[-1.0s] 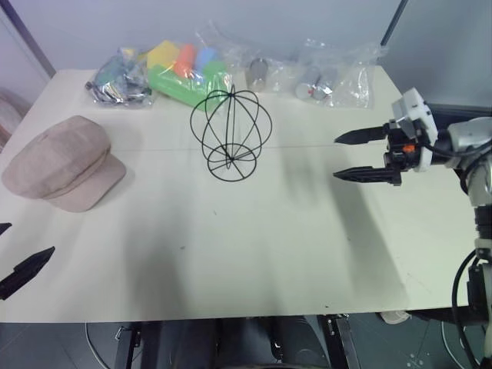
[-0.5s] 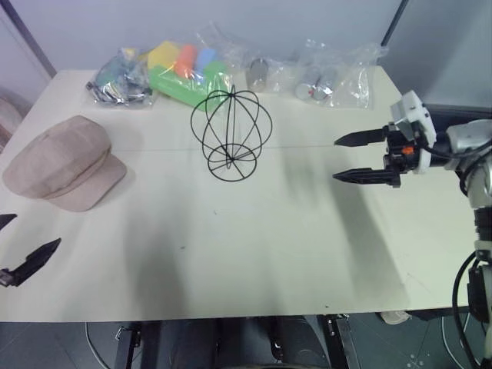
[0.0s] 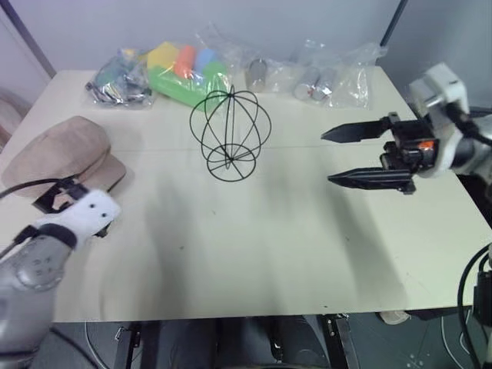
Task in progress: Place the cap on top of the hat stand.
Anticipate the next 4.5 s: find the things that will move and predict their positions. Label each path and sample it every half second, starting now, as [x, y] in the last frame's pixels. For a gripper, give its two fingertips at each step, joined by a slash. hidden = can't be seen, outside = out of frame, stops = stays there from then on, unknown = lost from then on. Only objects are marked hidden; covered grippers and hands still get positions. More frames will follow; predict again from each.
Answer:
beige cap: [64, 162] [64, 162] [66, 157] [127, 5] [234, 116] [232, 124] [231, 132] [230, 135] stops
left gripper: [75, 181]/[110, 204] [82, 168]/[106, 192] [90, 167]/[95, 173] [124, 25]/[126, 32] [216, 135]/[210, 154] [185, 152]/[189, 176] [154, 170]/[168, 197] [132, 156]/[148, 183] [136, 152]/[152, 179] [139, 150]/[155, 178]
right gripper: [321, 137]/[327, 178] [320, 124]/[324, 170] [326, 118]/[327, 167] [359, 108]/[351, 151] [361, 118]/[346, 156] [328, 138]/[314, 175] [295, 158]/[282, 194] [246, 156]/[237, 190] [247, 164]/[253, 178] [250, 167]/[246, 189]

